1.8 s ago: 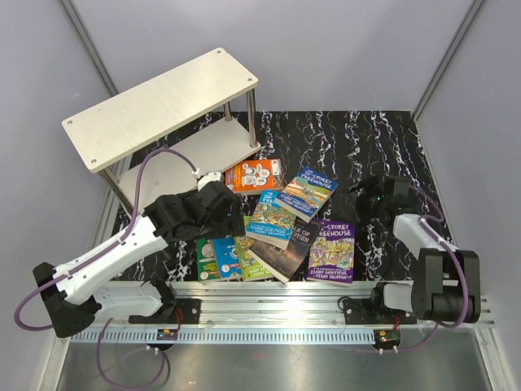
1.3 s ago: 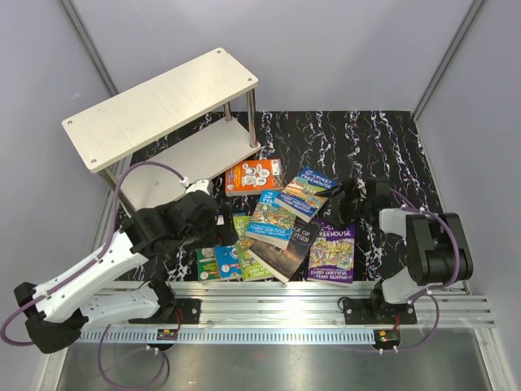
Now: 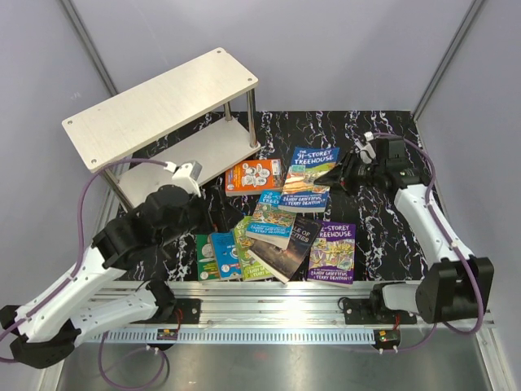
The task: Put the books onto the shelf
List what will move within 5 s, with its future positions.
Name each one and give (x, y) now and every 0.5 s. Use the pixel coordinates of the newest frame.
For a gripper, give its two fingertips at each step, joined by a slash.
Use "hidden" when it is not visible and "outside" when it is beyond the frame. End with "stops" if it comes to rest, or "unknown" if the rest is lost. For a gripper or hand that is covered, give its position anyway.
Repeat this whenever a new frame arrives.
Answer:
dark blue 91-Storey Treehouse book: (309, 179) (299, 180) (289, 176) (245, 155) (176, 127) (118, 105) (118, 117) stops
robot's left gripper: (216, 215)/(243, 214) (254, 189)/(279, 194) (278, 191)/(282, 192) (202, 136)/(208, 136) (124, 111)/(129, 107) (114, 120)/(117, 114) (112, 128)/(115, 122) (104, 134)/(111, 122) (100, 140)/(112, 116) (79, 143)/(93, 114) (123, 165)/(147, 144)
robot's right gripper: (316, 183)/(318, 187) (306, 186)/(307, 189) (303, 182)/(303, 185) (304, 172)/(309, 181) (305, 193)/(310, 205) (305, 205)/(312, 216) (306, 213)/(312, 225) (306, 216)/(313, 227) (306, 218)/(313, 229) (305, 221)/(314, 233) (297, 221)/(311, 238)

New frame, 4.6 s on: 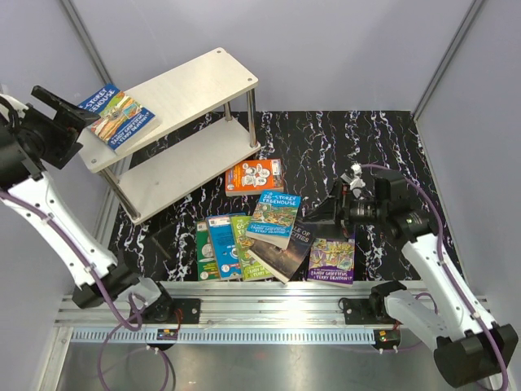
light blue 26-Storey Treehouse book: (273, 218) (273, 218) (273, 218) (276, 214) (280, 207) (284, 201) (283, 207) (283, 213) (224, 165) (145, 99) (122, 87)
robot's left gripper: (80, 143)/(96, 115) (135, 186)/(159, 167) (185, 219)/(211, 208) (189, 222)/(215, 212) (189, 221)/(218, 213) (211, 205)/(236, 201) (251, 204)/(270, 203) (269, 210)/(272, 210) (217, 135)/(222, 134) (122, 89)/(126, 84) (111, 102)/(114, 97)
robot's right gripper: (303, 220)/(313, 234) (295, 219)/(310, 236) (288, 202)/(304, 216) (282, 199)/(297, 214) (283, 204)/(286, 206) (290, 182)/(293, 184) (288, 192)/(290, 195) (289, 193)/(290, 196) (295, 192)/(297, 206) (306, 223)/(305, 235) (303, 225)/(303, 240)

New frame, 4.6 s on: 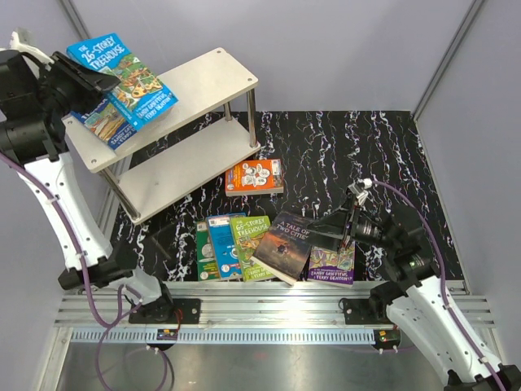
light blue 26-Storey Treehouse book: (124, 81) (121, 89) (118, 96) (100, 91) (98, 104) (104, 115) stops
robot's left gripper: (112, 83)/(115, 78) (106, 108)/(108, 103) (100, 110)/(102, 104) (78, 85)/(77, 79) (89, 114)/(88, 108) (87, 126)/(88, 99) (73, 139)/(75, 108) (70, 153)/(76, 121) (83, 170)/(100, 139) (132, 209)/(151, 184) (138, 208)/(157, 183)
robot's right gripper: (307, 226)/(305, 238) (303, 225)/(303, 240) (303, 229)/(304, 244) (303, 230)/(304, 244) (300, 226)/(302, 242) (300, 227)/(301, 243) (298, 226)/(300, 242) (294, 221)/(300, 236) (298, 235)/(312, 250) (302, 260)/(319, 278) (289, 254)/(304, 271)

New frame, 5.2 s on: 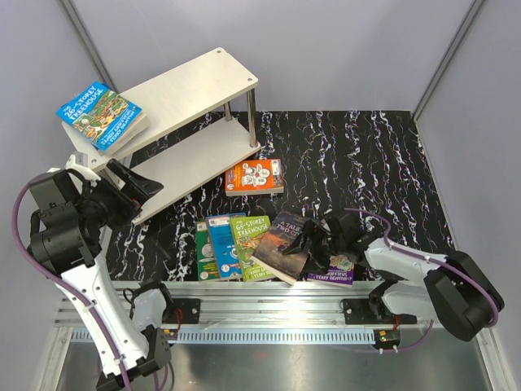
dark A Tale of Two Cities book: (287, 248) (278, 244) (297, 250) (267, 200) (257, 206) (256, 202) (259, 202) (263, 195) (247, 146) (127, 59) (93, 81)
robot's left gripper: (141, 207)/(160, 184) (144, 207)/(165, 184) (157, 210)/(176, 188) (222, 208)/(247, 197) (230, 205)/(248, 196) (224, 206)/(244, 198) (236, 197)/(241, 195) (247, 190)/(250, 188) (231, 139)/(236, 137) (101, 62)/(101, 56) (78, 95)/(76, 89)
robot's right gripper: (284, 253)/(300, 268) (286, 260)/(289, 262) (305, 262)/(308, 264) (276, 215)/(280, 216) (269, 223)/(271, 224) (268, 217)/(270, 218) (269, 220)/(270, 222) (270, 216)/(270, 218) (279, 206)/(285, 214) (285, 215)/(293, 222) (289, 219)/(299, 225)

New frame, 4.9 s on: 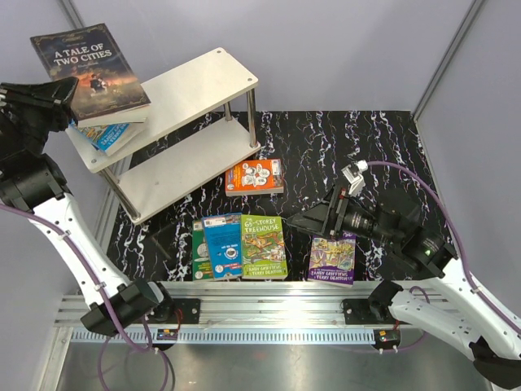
dark A Tale of Two Cities book: (91, 76) (98, 95) (99, 100) (101, 105) (105, 110) stops
lime green 65-Storey Treehouse book: (264, 248) (264, 248) (264, 248) (264, 248) (264, 248) (264, 248) (264, 248) (259, 244) (254, 240) (255, 221) (256, 201)
blue book with round emblem: (228, 246) (228, 246) (228, 246) (228, 246) (228, 246) (228, 246) (228, 246) (224, 244) (219, 241) stops
dark green book: (212, 249) (212, 249) (212, 249) (212, 249) (212, 249) (212, 249) (212, 249) (208, 248) (202, 246) stops
robot's left gripper: (74, 83)/(73, 77) (82, 105)/(80, 99) (81, 108)/(80, 101) (85, 126)/(85, 93) (71, 139)/(76, 105) (75, 161)/(85, 126) (80, 174)/(97, 141) (141, 230)/(158, 204) (153, 235)/(171, 210) (173, 233)/(191, 211) (214, 227)/(233, 213)
robot's right gripper: (289, 219)/(298, 225) (284, 218)/(296, 225) (284, 218)/(295, 225) (283, 219)/(294, 226) (283, 219)/(294, 227) (265, 221)/(282, 231) (267, 243)/(292, 251) (265, 257)/(287, 266) (263, 262)/(263, 262) (269, 242)/(270, 242) (264, 221)/(265, 221)

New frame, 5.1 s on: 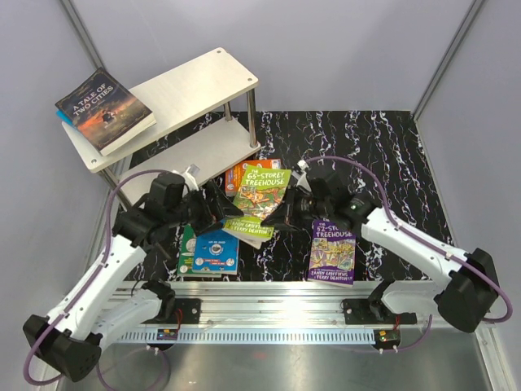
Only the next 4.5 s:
lime green 65-Storey Treehouse book: (257, 205) (268, 212) (277, 223) (244, 183) (227, 160) (222, 136) (218, 121) (219, 133) (222, 137) (224, 141)
robot's left gripper: (223, 225)/(242, 213) (245, 220)/(249, 218) (259, 227)/(263, 224) (233, 199)/(235, 195) (222, 175)/(223, 172) (225, 152)/(225, 148) (220, 133)/(220, 129) (224, 150)/(224, 145) (221, 152)/(222, 147) (225, 161)/(229, 146)
robot's right gripper: (265, 225)/(266, 225) (270, 231)/(271, 231) (274, 220)/(291, 230) (318, 223)/(332, 222) (325, 232)/(343, 227) (316, 218)/(341, 209) (317, 213)/(344, 203) (321, 212)/(349, 203) (323, 214)/(351, 205) (326, 215)/(354, 207)

